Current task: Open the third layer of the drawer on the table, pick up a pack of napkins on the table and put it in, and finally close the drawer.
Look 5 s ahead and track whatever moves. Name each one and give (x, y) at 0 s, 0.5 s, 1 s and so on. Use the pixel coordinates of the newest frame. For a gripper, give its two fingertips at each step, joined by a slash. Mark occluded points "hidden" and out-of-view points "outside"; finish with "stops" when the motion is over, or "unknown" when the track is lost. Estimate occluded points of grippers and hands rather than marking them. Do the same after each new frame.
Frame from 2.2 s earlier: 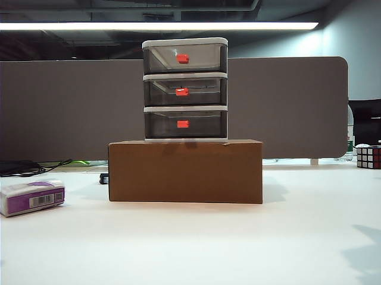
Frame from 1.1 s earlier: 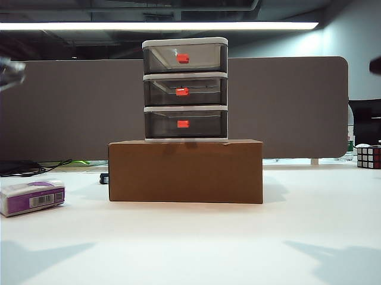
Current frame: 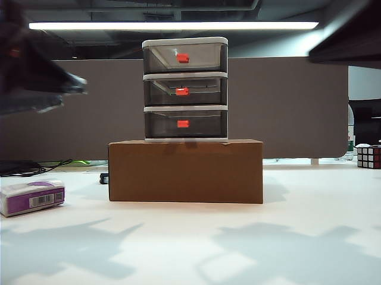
robot's left gripper: (64, 99)/(87, 87) (124, 123)/(150, 119) (163, 118)/(190, 112) (165, 118)/(192, 115) (169, 133)/(196, 130) (176, 119)/(203, 116) (168, 127)/(193, 125) (173, 126)/(197, 124) (174, 125)/(195, 125) stops
robot's right gripper: (303, 56)/(303, 56) (245, 49)/(245, 49) (231, 49)/(231, 49) (220, 66)/(220, 66) (215, 72)/(215, 72) (210, 58)/(210, 58) (210, 58)/(210, 58) (210, 58)/(210, 58) (210, 59)/(210, 59) (211, 64)/(211, 64) (211, 64)/(211, 64)

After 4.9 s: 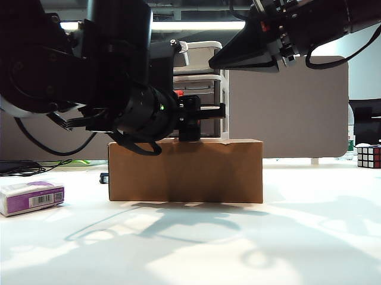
robot's left gripper: (173, 128)/(193, 127) (174, 128)/(191, 127) (172, 127)/(188, 127) (173, 124)/(187, 124) (176, 124)/(182, 124) (178, 127)/(181, 127) (181, 127)/(184, 127) (162, 148)/(164, 147) (155, 126)/(170, 123) (177, 126)/(199, 124) (168, 127)/(189, 125)
robot's right gripper: (211, 64)/(211, 64) (211, 65)/(211, 65) (211, 66)/(211, 66) (212, 67)/(212, 67) (212, 67)/(212, 67) (206, 70)/(206, 70) (194, 73)/(194, 73) (200, 78)/(200, 78) stops

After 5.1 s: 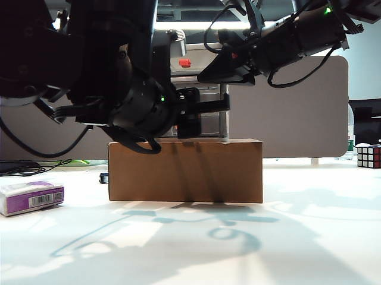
translucent third drawer with red handle: (187, 124) (187, 124) (187, 124) (187, 124) (187, 124) (188, 124) (190, 123) (196, 123) stops
robot's left gripper: (165, 127)/(187, 125) (168, 126)/(189, 124) (173, 127)/(192, 125) (171, 132)/(190, 131) (173, 131)/(192, 130) (176, 129)/(186, 128) (189, 129)/(192, 129) (190, 136)/(194, 135) (179, 149)/(204, 150) (49, 112)/(73, 114) (12, 134)/(29, 135)
robot's right gripper: (200, 79)/(200, 79) (200, 79)/(200, 79) (200, 79)/(200, 79) (199, 79)/(199, 79) (199, 79)/(199, 79) (199, 79)/(199, 79) (199, 85)/(199, 85) (200, 85)/(200, 85) (200, 85)/(200, 85) (197, 90)/(197, 90) (196, 87)/(196, 87)

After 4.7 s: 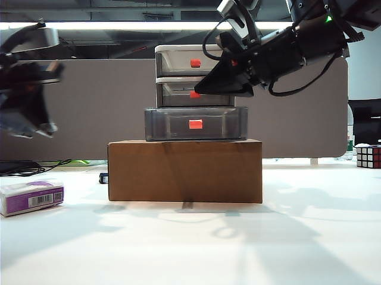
purple and white napkin pack: (32, 198) (32, 198) (32, 198) (33, 198) (33, 198) (38, 197) (54, 113) (150, 58) (187, 102) (201, 124) (201, 124)
robot's left gripper: (33, 133)/(53, 132) (22, 141)/(44, 148) (10, 167)/(33, 170) (21, 190)/(43, 193) (22, 197)/(44, 201) (48, 203)/(57, 207) (63, 124)/(72, 127) (161, 57)/(170, 56) (206, 109)/(217, 109) (197, 111)/(214, 110) (156, 76)/(157, 75)
robot's right gripper: (196, 89)/(196, 89) (195, 85)/(195, 85) (195, 80)/(195, 80) (195, 82)/(195, 82) (195, 82)/(195, 82) (195, 82)/(195, 82) (197, 62)/(197, 62) (208, 4)/(208, 4) (212, 3)/(212, 3) (214, 5)/(214, 5) (212, 1)/(212, 1)

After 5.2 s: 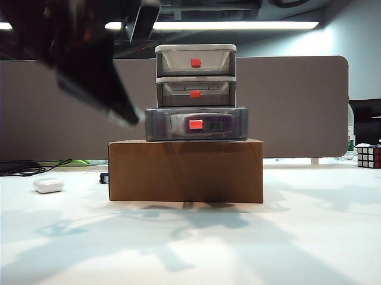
translucent third drawer with red handle: (196, 123) (195, 124) (192, 125) (193, 125) (197, 125) (198, 125) (199, 125) (205, 125) stops
white plastic three-drawer cabinet: (196, 93) (196, 93) (198, 93) (200, 93) (201, 94) (202, 94) (203, 94) (210, 95) stops
robot's left gripper: (137, 121)/(137, 120) (162, 121)/(163, 121) (170, 137)/(172, 137) (177, 123)/(178, 123) (186, 111)/(187, 111) (183, 105)/(184, 105) (178, 119)/(180, 119) (177, 117)/(179, 117) (183, 110)/(184, 110) (99, 9)/(101, 9) outside
robot's right gripper: (203, 1)/(203, 1) (185, 37)/(185, 37) (188, 51)/(188, 51) (187, 53)/(187, 53) (188, 54)/(188, 54) (188, 55)/(188, 55) (188, 55)/(188, 55) (188, 55)/(188, 55) (188, 55)/(188, 55) outside outside

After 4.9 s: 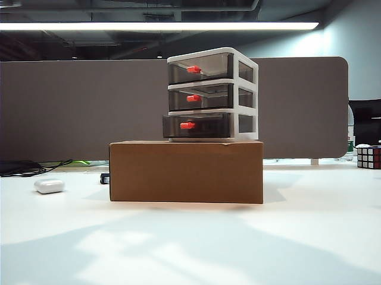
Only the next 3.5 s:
robot's left gripper: (12, 2)/(14, 1) outside outside outside outside outside outside outside
robot's right gripper: outside outside (363, 42)/(363, 42) (361, 96)/(361, 96) outside outside stops

